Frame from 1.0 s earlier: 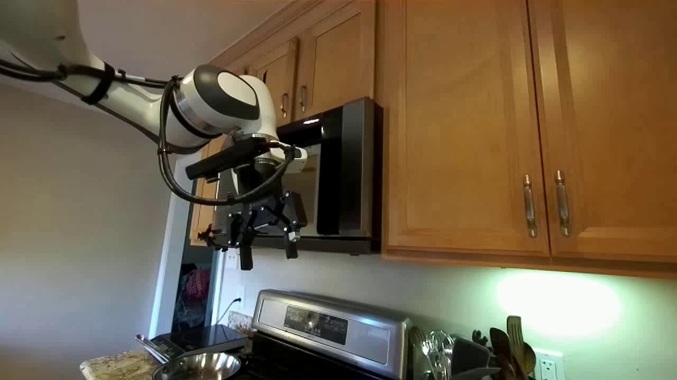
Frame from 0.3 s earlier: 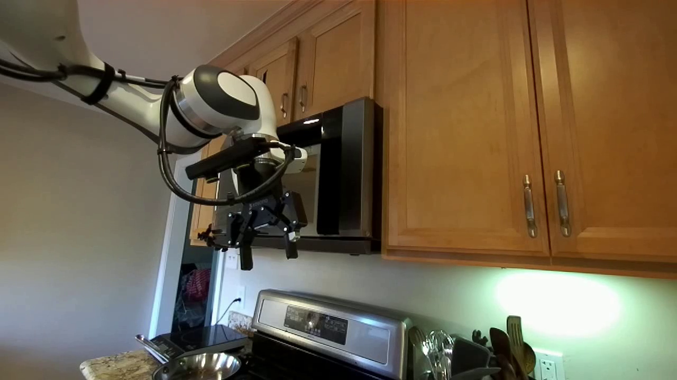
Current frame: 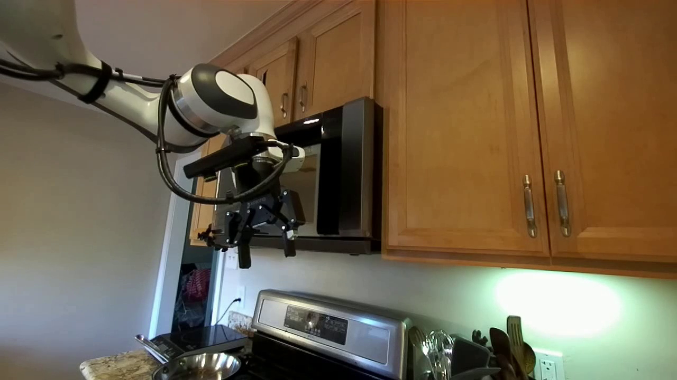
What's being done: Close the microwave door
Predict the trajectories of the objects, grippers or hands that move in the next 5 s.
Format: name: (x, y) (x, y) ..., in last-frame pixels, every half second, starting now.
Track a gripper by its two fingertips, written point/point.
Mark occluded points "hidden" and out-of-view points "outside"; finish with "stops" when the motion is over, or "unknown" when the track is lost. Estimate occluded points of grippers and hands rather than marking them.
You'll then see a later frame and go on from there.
stainless steel microwave door: (239, 173) (239, 173) (239, 173) (239, 173) (243, 173) (255, 174) (270, 176) (276, 178) stops
gripper: (290, 256)/(249, 267) (268, 226)/(228, 241) (248, 216)/(225, 226) (230, 207)/(226, 209) (246, 204)/(245, 205) (269, 210)/(268, 211) (309, 218)/(308, 219) (331, 223)/(330, 224) (330, 227)/(329, 227) (309, 236)/(308, 236) (275, 249)/(274, 248)

